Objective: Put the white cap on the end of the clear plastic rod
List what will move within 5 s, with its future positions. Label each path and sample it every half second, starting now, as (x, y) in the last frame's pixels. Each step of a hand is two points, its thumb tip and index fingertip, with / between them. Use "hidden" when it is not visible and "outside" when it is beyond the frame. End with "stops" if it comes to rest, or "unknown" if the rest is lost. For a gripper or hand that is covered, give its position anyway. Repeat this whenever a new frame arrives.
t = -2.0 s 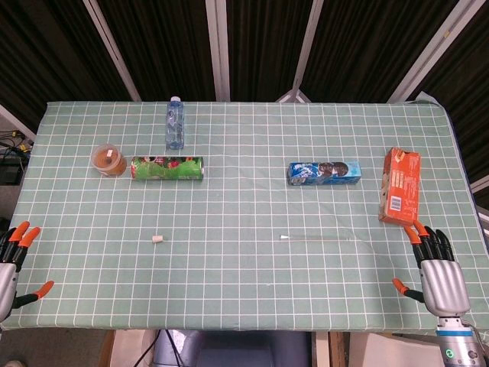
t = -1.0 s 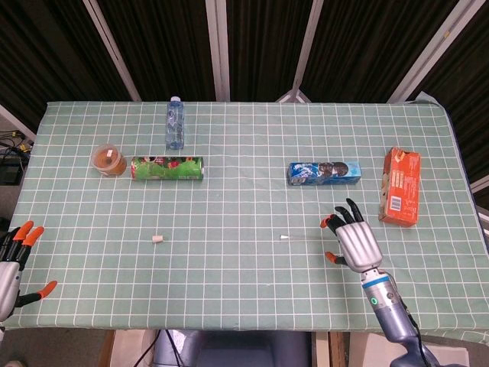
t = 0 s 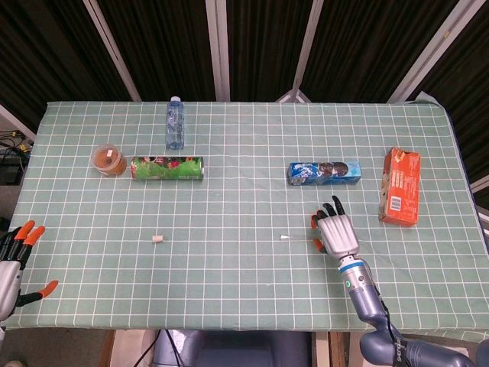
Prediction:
clear plastic rod: (316, 238) (316, 238) (316, 238) (319, 237) (321, 236) (325, 234) (324, 232) (323, 228) (321, 224) stops
left robot hand: (57, 281)/(44, 227) (57, 281)/(44, 227) (57, 281)/(44, 226) (57, 281)/(44, 226) (58, 281)/(44, 226) (58, 281)/(44, 226) (59, 281)/(46, 227) (61, 282)/(48, 227) (66, 278)/(58, 229) (88, 264)/(88, 228) (119, 250)/(121, 225)
right robot hand: (315, 239)/(313, 227) (317, 242)/(315, 232) (319, 242)/(316, 232) (322, 241)/(319, 232) (325, 241)/(322, 231) (330, 240)/(328, 230) (330, 237)/(328, 228) (326, 234)/(327, 225) (323, 231)/(325, 222) stops

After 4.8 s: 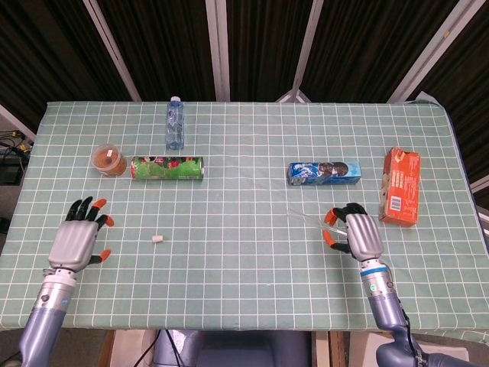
white cap: (157, 239) (157, 239) (157, 239) (157, 239) (157, 239) (158, 237) (166, 224) (191, 195) (220, 172) hidden hidden
clear plastic rod: (322, 223) (325, 222) (326, 221) (325, 221) (325, 221) (325, 221) (325, 220) (316, 211) (306, 199) (307, 192) (306, 191)
left robot hand: (109, 251)/(112, 224) (133, 248)/(135, 227) (150, 246)/(152, 230) (154, 244)/(155, 232) (155, 243)/(156, 233) (156, 241)/(157, 232) (164, 229)/(165, 219) (187, 200)/(191, 188) (215, 177)/(222, 163) (224, 178)/(231, 165) (230, 181)/(237, 168)
right robot hand: (324, 230)/(325, 222) (326, 229)/(328, 220) (327, 228)/(329, 220) (327, 229)/(328, 220) (327, 228)/(328, 220) (327, 227)/(329, 219) (327, 227)/(329, 219) (319, 219)/(321, 210) (309, 208)/(310, 198) (311, 201)/(313, 191) (309, 201)/(311, 191)

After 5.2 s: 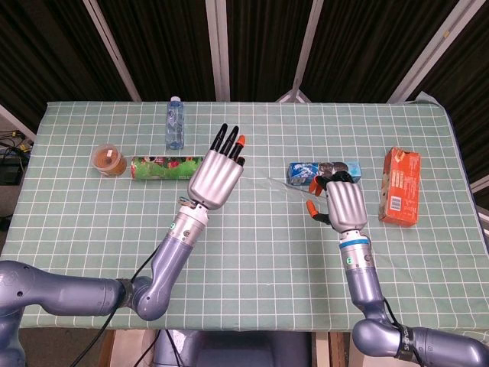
clear plastic rod: (305, 191) (299, 197) (293, 196) (291, 198) (290, 199) (290, 199) (290, 200) stops
left robot hand: (232, 183)/(239, 169) (243, 182)/(249, 168) (248, 182)/(254, 169) (248, 183)/(255, 170) (250, 184)/(257, 172) (252, 186)/(258, 174) (252, 186)/(258, 174) (254, 187)/(259, 175) (254, 187)/(261, 175) (258, 189)/(264, 177) (259, 190)/(265, 177)
right robot hand: (308, 201)/(310, 191) (303, 206)/(305, 196) (299, 206)/(300, 197) (296, 208)/(298, 198) (294, 208)/(296, 199) stops

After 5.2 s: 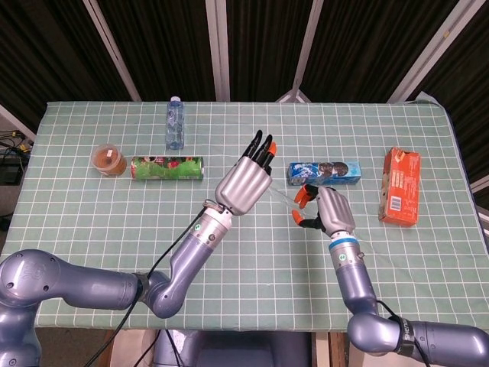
white cap: hidden hidden hidden hidden hidden hidden (265, 226) (262, 238) stops
clear plastic rod: (293, 202) (294, 203) (295, 203) (296, 204) (299, 206) (302, 218) (299, 237) (297, 245) stops
left robot hand: (260, 190)/(266, 177) (263, 191)/(270, 180) (266, 192)/(274, 180) (267, 193)/(280, 176) (265, 194)/(285, 168) (252, 193)/(274, 163) (213, 188)/(234, 157) (183, 185)/(202, 151) (156, 201)/(171, 160) (125, 230)/(132, 179) (79, 276)/(75, 222)
right robot hand: (293, 210)/(295, 202) (292, 211)/(295, 203) (292, 211)/(294, 203) (292, 211)/(295, 203) (296, 213)/(298, 204) (302, 224)/(304, 216) (302, 244)/(303, 236) (300, 251)/(300, 243) (312, 252)/(313, 229) (334, 253)/(336, 206) (382, 274)/(388, 222)

